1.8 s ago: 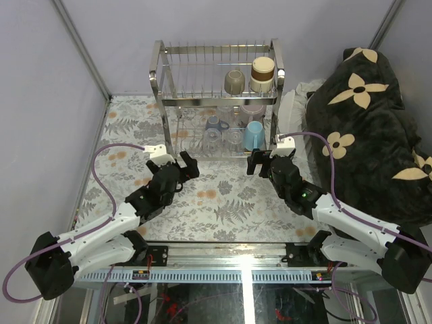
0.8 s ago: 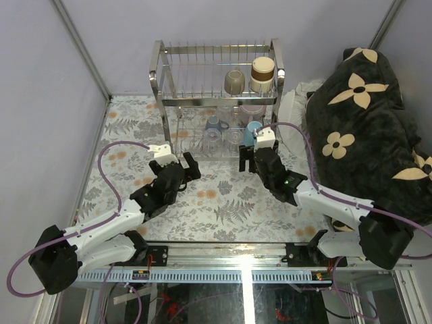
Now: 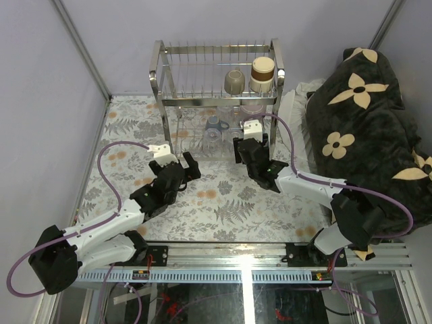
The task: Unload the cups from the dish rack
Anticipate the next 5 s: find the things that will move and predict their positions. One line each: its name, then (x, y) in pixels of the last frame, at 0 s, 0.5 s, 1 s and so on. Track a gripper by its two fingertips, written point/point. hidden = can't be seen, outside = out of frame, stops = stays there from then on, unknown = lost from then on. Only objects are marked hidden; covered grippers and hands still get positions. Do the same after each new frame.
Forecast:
light blue mug: hidden hidden (254, 136) hidden (252, 132) (254, 134) (255, 134) (252, 133) (252, 136) (251, 145) (245, 157)
robot's right gripper: (241, 149)/(259, 146) (247, 145)/(262, 144) (250, 146)/(263, 145) (250, 142)/(258, 142) (252, 141)/(254, 141) (255, 145)/(257, 145) (256, 145)/(259, 145) (252, 144)/(254, 144) (254, 150)/(257, 150) (255, 157)/(258, 157) (248, 173)/(250, 172)

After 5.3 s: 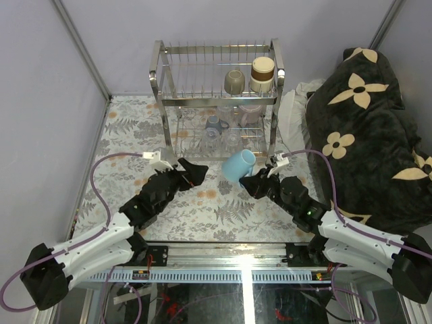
light blue mug: (238, 166) (230, 167) (226, 171) (225, 171) (226, 170) (220, 170) (193, 168) (163, 164) hidden (125, 149) (121, 136)
robot's left gripper: (190, 171)/(207, 166) (207, 176)/(215, 174) (213, 174)/(216, 173) (215, 170)/(216, 170) (219, 169)/(219, 169) (215, 168)/(215, 168) (193, 166)/(194, 165) (153, 159)/(153, 158) (129, 144)/(129, 144) (122, 138)/(123, 138) (121, 127)/(122, 127)
robot's right gripper: (241, 179)/(242, 178) (232, 181)/(234, 180) (227, 184)/(228, 183) (227, 184)/(228, 183) (227, 183)/(228, 182) (227, 185)/(230, 182) (231, 185)/(237, 180) (239, 186)/(247, 181) (246, 187)/(255, 182) stops

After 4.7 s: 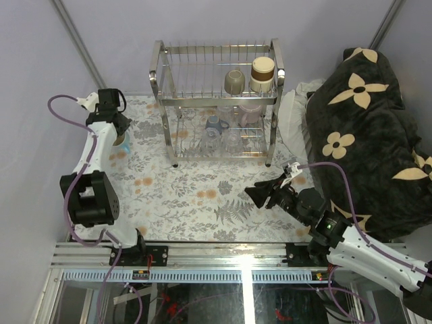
light blue mug: (121, 141) (121, 131) (123, 129) (123, 128) (122, 125) stops
robot's left gripper: (119, 128)/(120, 128) (121, 120)/(121, 120) (121, 119)/(121, 119) (119, 119)/(122, 116) (115, 116)/(123, 108) (119, 122)/(128, 111) (153, 146)/(162, 135) (152, 165)/(160, 155) (161, 167)/(170, 159) (170, 173)/(182, 167) (171, 174)/(183, 168)
robot's right gripper: (245, 189)/(254, 184) (244, 191)/(254, 186) (243, 191)/(253, 186) (242, 191)/(252, 187) (242, 191)/(252, 186) (243, 190)/(254, 185) (232, 179)/(247, 173) (220, 161)/(238, 156) (217, 148)/(239, 143) (221, 140)/(243, 137) (224, 137)/(245, 135)

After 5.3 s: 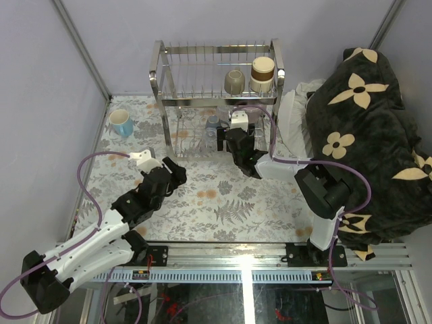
clear glass: hidden hidden hidden (238, 145) (236, 158) (229, 167) (221, 170) stops
robot's left gripper: (172, 174)/(184, 168) (172, 175)/(184, 169) (173, 175)/(185, 169) (173, 173)/(187, 166) (185, 174)/(197, 169) (205, 175)/(210, 174) (209, 176)/(210, 177) (208, 176)/(208, 176) (205, 177)/(205, 177) (205, 173)/(205, 173) (213, 173)/(212, 174)
robot's right gripper: (223, 137)/(244, 135) (225, 135)/(242, 134) (228, 137)/(245, 135) (224, 132)/(242, 130) (222, 161)/(238, 155) (217, 173)/(227, 166) (211, 173)/(221, 165) (211, 171)/(219, 163) (213, 173)/(220, 164) (216, 170)/(224, 161) (215, 170)/(223, 161)

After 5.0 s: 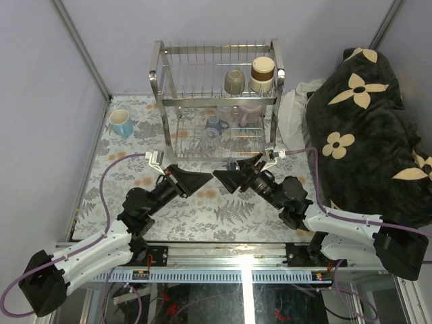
clear glass: (220, 169) (218, 170) (217, 169) (214, 172) (205, 172) (175, 162) (142, 156) (140, 147) (140, 140) (145, 137) (145, 134)
robot's left gripper: (212, 173)/(212, 174) (207, 174)/(207, 175) (207, 173)/(207, 173) (208, 173)/(208, 173) (203, 166)/(204, 166) (174, 153)/(174, 153) (143, 149)/(143, 149) (141, 139)/(141, 139) (136, 128)/(137, 128) (141, 125)/(141, 125) (142, 124)/(144, 123)
robot's right gripper: (215, 170)/(223, 162) (214, 173)/(223, 163) (214, 173)/(225, 163) (217, 172)/(230, 161) (235, 167)/(250, 157) (242, 180)/(260, 171) (246, 182)/(264, 173) (248, 185)/(266, 176) (246, 186)/(264, 177) stops

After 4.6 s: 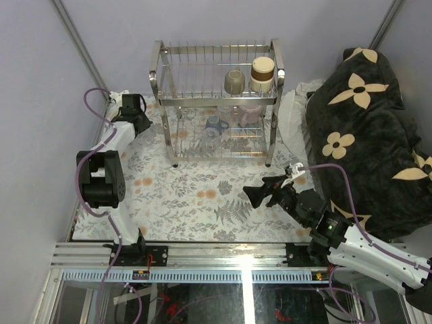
robot's left gripper: (142, 124)/(142, 124) (140, 125)/(146, 121) (139, 117)/(150, 109) (139, 142)/(150, 130) (138, 157)/(149, 145) (143, 168)/(153, 157) (146, 170)/(156, 159) stops
robot's right gripper: (244, 187)/(262, 178) (243, 187)/(262, 178) (244, 186)/(262, 178) (229, 183)/(248, 174) (210, 170)/(231, 162) (198, 153)/(220, 147) (196, 140)/(218, 135) (202, 135)/(223, 132) (203, 135)/(225, 132) (205, 136)/(222, 134) (209, 137)/(226, 135)

